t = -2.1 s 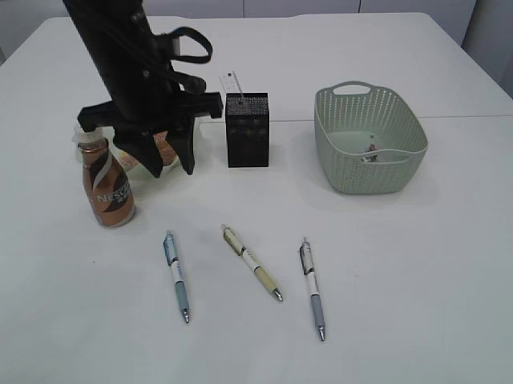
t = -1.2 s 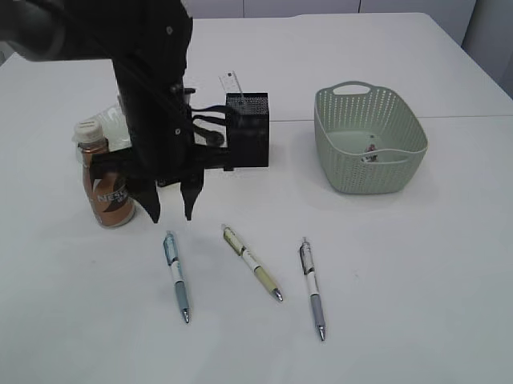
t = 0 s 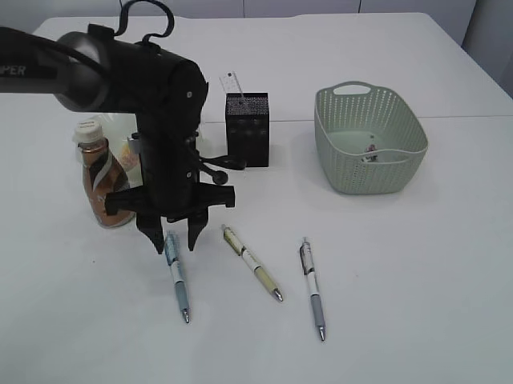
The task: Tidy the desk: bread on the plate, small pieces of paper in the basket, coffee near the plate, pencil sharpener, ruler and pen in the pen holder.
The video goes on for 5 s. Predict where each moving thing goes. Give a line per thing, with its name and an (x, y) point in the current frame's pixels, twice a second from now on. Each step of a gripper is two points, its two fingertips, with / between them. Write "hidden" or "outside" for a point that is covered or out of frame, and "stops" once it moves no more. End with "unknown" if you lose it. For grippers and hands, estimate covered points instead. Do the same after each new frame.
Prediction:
blue and white pen: (177, 277) (177, 277) (178, 277) (182, 278) (185, 277) (179, 278) (172, 280) (165, 281) (189, 238) (203, 200) (219, 154)
robot's left gripper: (164, 247)/(189, 245) (165, 260)/(189, 259) (172, 262)/(195, 259) (174, 266)/(198, 263) (175, 262)/(191, 261) (178, 260)/(184, 260) (174, 265)/(180, 265) (172, 268)/(178, 269) (192, 228)/(198, 229) (203, 190)/(208, 191) (225, 147)/(231, 148)

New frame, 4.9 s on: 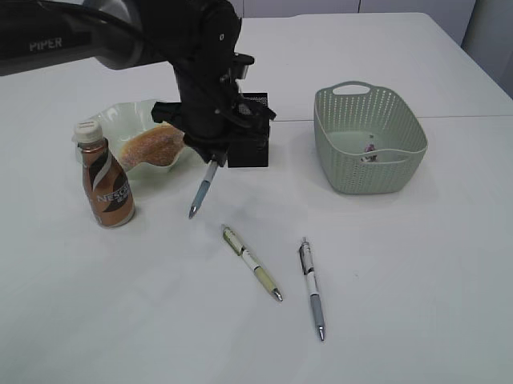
blue and white pen: (212, 167) (239, 109) (269, 42) (278, 21) (251, 33) (253, 50) (250, 62) (249, 78) (249, 119) stops
robot's left gripper: (215, 158)/(221, 160) (241, 93)/(247, 94) (276, 19)/(282, 20) outside (255, 10)/(260, 10) (261, 39)/(265, 40) (253, 54)/(257, 54) (247, 52)/(261, 52) (242, 51)/(260, 51) (195, 35)/(215, 35) (153, 57)/(173, 56)

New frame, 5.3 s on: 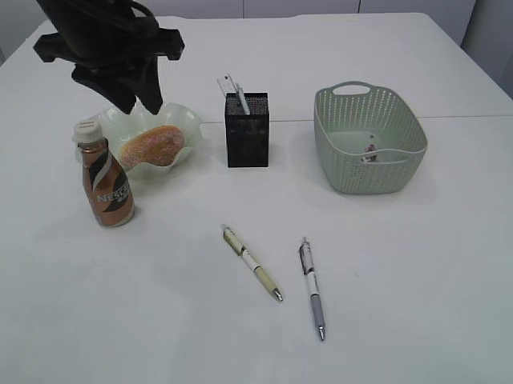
grey and white pen: (313, 289) (313, 289) (313, 289) (313, 289) (313, 289) (313, 289) (313, 289) (313, 289) (313, 289) (315, 289) (302, 201)
robot's left gripper: (136, 106)/(158, 106) (117, 49)/(141, 46) outside outside outside outside outside outside outside stops
robot's right gripper: outside outside (428, 251)/(482, 250) (363, 265)/(413, 270) (327, 249)/(369, 252) (308, 267)/(346, 264) (298, 278)/(335, 274) (300, 296)/(336, 291) (298, 295)/(334, 290) (310, 292)/(316, 291) (301, 228)/(307, 226)

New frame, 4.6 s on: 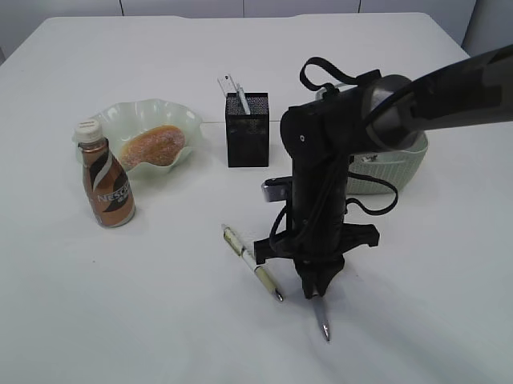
grey and white pen: (315, 290) (297, 167) (256, 61) (249, 47) (234, 50) (245, 60) (251, 65) (251, 72) (244, 105) (240, 122) (240, 122)
robot's right gripper: (310, 293)/(317, 291) (294, 183)/(300, 181) (255, 65)/(261, 64) (243, 54)/(248, 52) (227, 55)/(232, 53) (249, 69)/(253, 67) (249, 76)/(253, 74) (249, 83)/(254, 82) (242, 86)/(261, 79) (258, 97)/(282, 95) (267, 157)/(296, 152)

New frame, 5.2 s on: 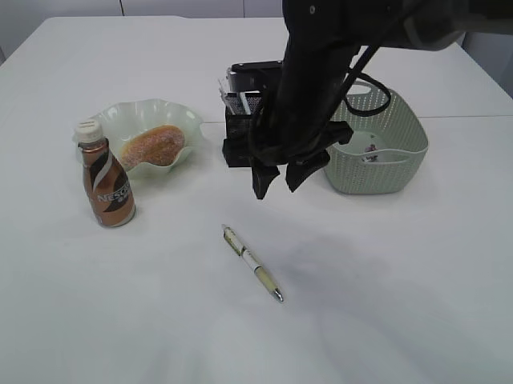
yellow-green and white pen: (252, 262) (252, 262) (252, 262) (252, 262) (252, 262) (253, 262) (256, 261) (256, 260) (250, 205) (242, 118) (270, 59)
robot's right gripper: (258, 191)/(288, 185) (233, 236)/(260, 224) (237, 260)/(261, 247) (232, 247)/(255, 234) (236, 262)/(258, 248) (237, 270)/(260, 256) (247, 267)/(258, 260) (254, 269)/(259, 266) (226, 186)/(232, 183) (241, 129)/(248, 125) (268, 62)/(275, 59)

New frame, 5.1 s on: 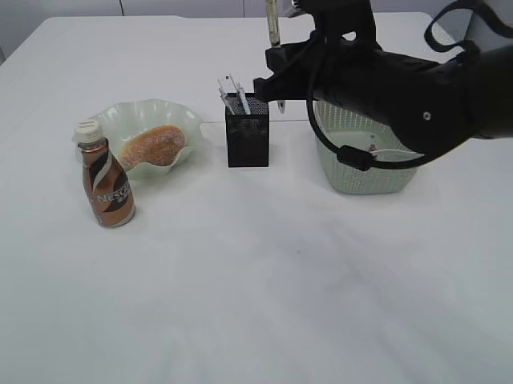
yellow-green and white pen: (276, 50) (247, 44) (253, 54) (258, 59) (257, 65) (257, 63) (253, 74) (244, 121) stops
robot's right gripper: (270, 60)/(276, 58) (241, 50)/(247, 49) (245, 58)/(250, 56) (255, 67)/(260, 66) (254, 72)/(259, 71) (254, 70)/(259, 69) (248, 72)/(260, 68) (246, 77)/(264, 73) (267, 73)/(288, 73) (315, 4)/(350, 7) (358, 3)/(397, 6)

